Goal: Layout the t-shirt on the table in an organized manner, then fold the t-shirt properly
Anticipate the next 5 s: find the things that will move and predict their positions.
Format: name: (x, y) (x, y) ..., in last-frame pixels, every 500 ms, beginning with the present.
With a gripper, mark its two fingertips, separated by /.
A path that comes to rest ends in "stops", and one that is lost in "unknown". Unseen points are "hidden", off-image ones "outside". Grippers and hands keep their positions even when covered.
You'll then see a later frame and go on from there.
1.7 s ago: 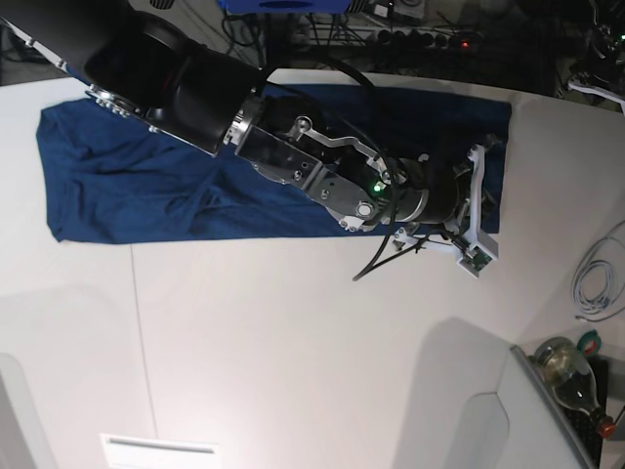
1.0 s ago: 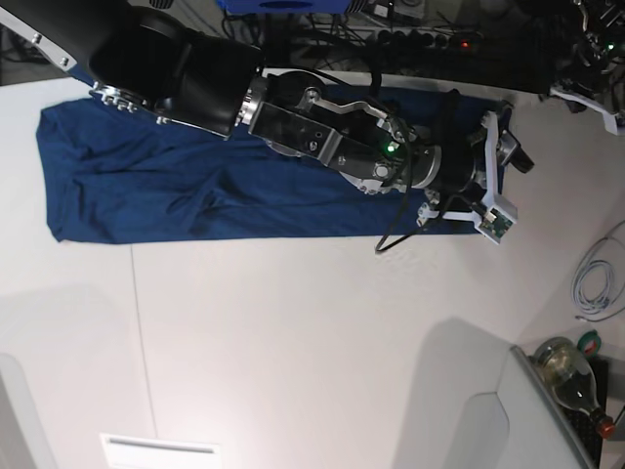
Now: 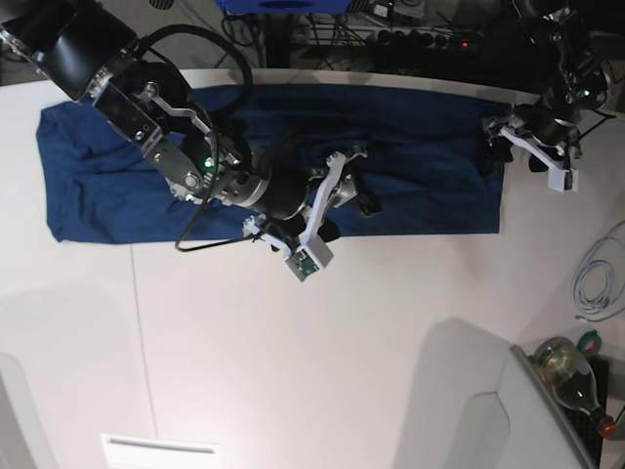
dark blue t-shirt: (270, 162) (270, 162) (291, 160) (295, 160) (281, 160) (262, 161) (260, 161) stops
robot's left gripper: (529, 167)/(481, 169) (504, 174)/(459, 175) (490, 174)/(488, 175) (529, 186)/(527, 186) (442, 171)/(439, 170) (359, 192)/(356, 191) (333, 191)/(330, 191) (311, 193)/(292, 185) (291, 215)/(254, 195) (579, 130)/(579, 130) (597, 107)/(597, 107)
robot's right gripper: (374, 219)/(339, 239) (376, 212)/(341, 232) (252, 241)/(216, 246) (139, 230)/(106, 227) (125, 214)/(94, 209) (124, 219)/(93, 214) (124, 219)/(93, 214) (125, 219)/(94, 214) (126, 225)/(95, 221) (279, 215)/(279, 215) (363, 187)/(363, 188)

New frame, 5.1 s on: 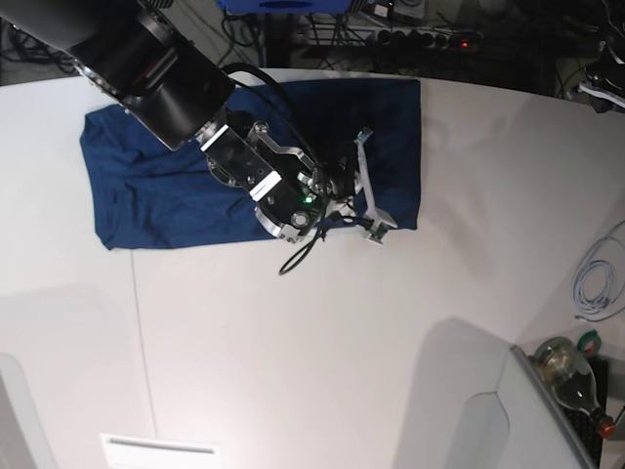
dark blue t-shirt: (256, 161) (254, 159) (251, 157) (249, 154) (249, 154) (253, 155) (258, 159) (262, 164) (267, 170) (242, 185) (242, 185)
robot's left gripper: (597, 107)/(597, 107) (592, 114)/(592, 114) (526, 136)/(526, 136) (400, 147)/(400, 147) (401, 142)/(401, 142) (406, 144)/(406, 144) (417, 157)/(417, 157) (413, 158)/(413, 158) (442, 195)/(442, 195) (476, 243)/(476, 243) (564, 101)/(564, 101)
robot's right gripper: (354, 186)/(353, 187) (310, 147)/(310, 147) (224, 135)/(223, 136) (307, 162)/(307, 163) (302, 176)/(302, 176) (246, 237)/(245, 237) (320, 159)/(320, 159) (323, 134)/(323, 135) (316, 194)/(316, 194) (314, 216)/(313, 216) (367, 179)/(341, 210)

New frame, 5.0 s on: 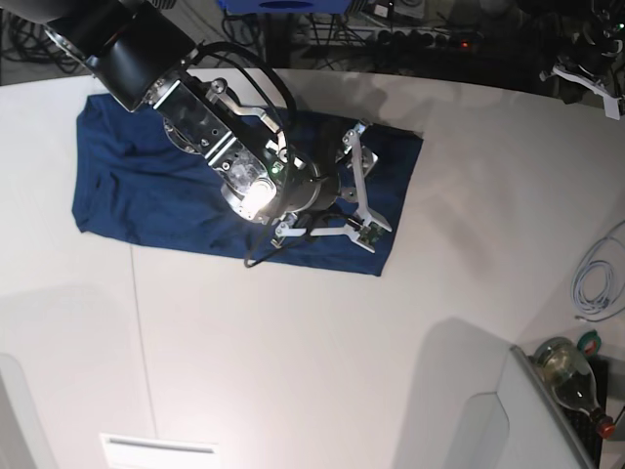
robot's left gripper: (564, 101)/(564, 101) (562, 102)/(562, 102) (562, 104)/(562, 104) (545, 118)/(545, 118) (540, 118)/(540, 118) (535, 114)/(535, 114) stops
robot's right gripper: (367, 179)/(341, 210) (330, 177)/(328, 179) (286, 176)/(285, 177) (282, 145)/(281, 146) (296, 157)/(270, 177) (248, 266)/(223, 276) (267, 265)/(241, 275) (268, 261)/(241, 264) (253, 256)/(252, 256) (252, 248)/(250, 249) (115, 283)/(75, 267)

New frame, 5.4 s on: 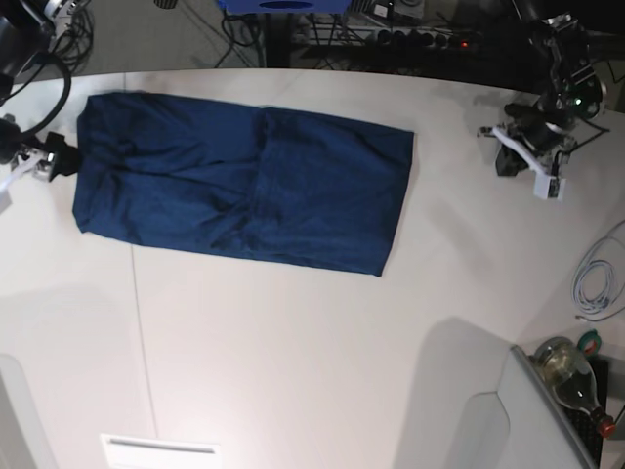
dark blue t-shirt: (242, 185) (242, 185) (241, 185) (233, 185) (224, 187) (216, 189) (223, 189) (235, 189) (240, 189) stops
robot's left gripper: (497, 170)/(497, 170) (438, 203)/(438, 203) (395, 201)/(395, 201) (363, 195)/(363, 195) (333, 192)/(333, 192) (297, 186)/(297, 186) (288, 189)/(288, 189) (287, 185)/(287, 185) (299, 183)/(299, 183) (467, 152)/(467, 152) (538, 132)/(538, 132)
robot's right gripper: (72, 177)/(40, 163) (100, 181)/(69, 167) (138, 184)/(109, 173) (142, 181)/(114, 174) (129, 192)/(124, 190) (139, 210)/(136, 210) (184, 215)/(181, 215) (226, 214)/(223, 214) (250, 214)/(231, 209) (294, 198)/(267, 198) (326, 229)/(290, 232)

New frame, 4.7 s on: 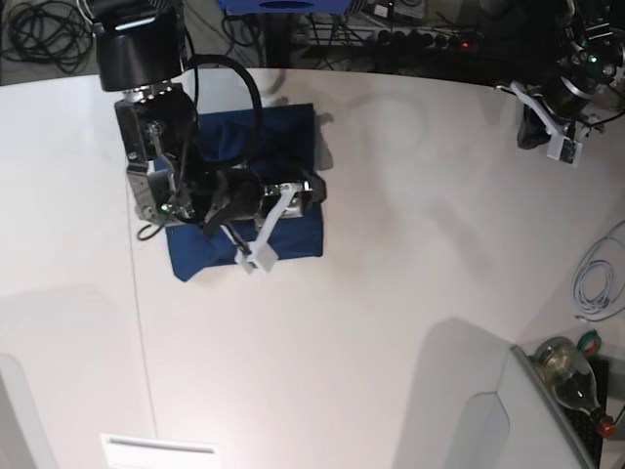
robot's left gripper: (520, 143)/(519, 143) (547, 124)/(547, 124) (537, 126)/(537, 126) (538, 127)/(538, 127) (538, 127)/(538, 127) (537, 128)/(537, 128) (535, 129)/(535, 129) (535, 130)/(535, 130) (534, 130)/(534, 130) (521, 138)/(521, 138) (366, 170)/(366, 170)
robot's right gripper: (318, 202)/(289, 204) (244, 254)/(210, 249) (243, 201)/(242, 201) (307, 147)/(306, 147) (238, 187)/(238, 187) (301, 139)/(300, 139) (311, 133)/(310, 133) (301, 215)/(300, 215) (329, 177)/(328, 178) (224, 189)/(223, 190) (169, 167)/(168, 167)

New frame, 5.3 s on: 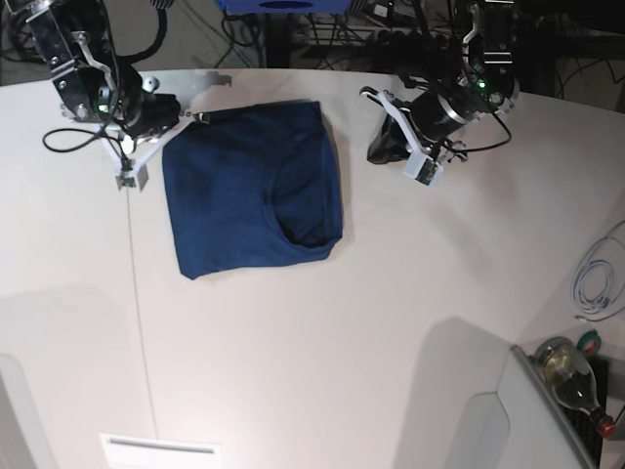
dark blue t-shirt: (252, 189) (252, 189) (245, 180) (245, 180) (245, 178) (244, 175) (301, 188) (300, 191) (240, 195) (235, 190) (231, 186)
robot's left gripper: (370, 157)/(370, 157) (425, 160)/(425, 159) (429, 168)/(428, 168) (400, 205)/(355, 184) (330, 182)/(285, 164) (283, 174)/(273, 171) (337, 211)/(334, 208) (341, 220)/(341, 215) (271, 231)/(271, 227) (248, 229)/(249, 224) (247, 232)/(248, 227)
robot's right gripper: (167, 141)/(166, 141) (180, 162)/(179, 162) (165, 175)/(164, 175) (123, 181)/(122, 181) (132, 170)/(131, 170) (114, 168)/(113, 168) (100, 165)/(99, 165) (116, 167)/(115, 166) (91, 174)/(90, 174) (101, 163)/(100, 162) (152, 159)/(151, 159)

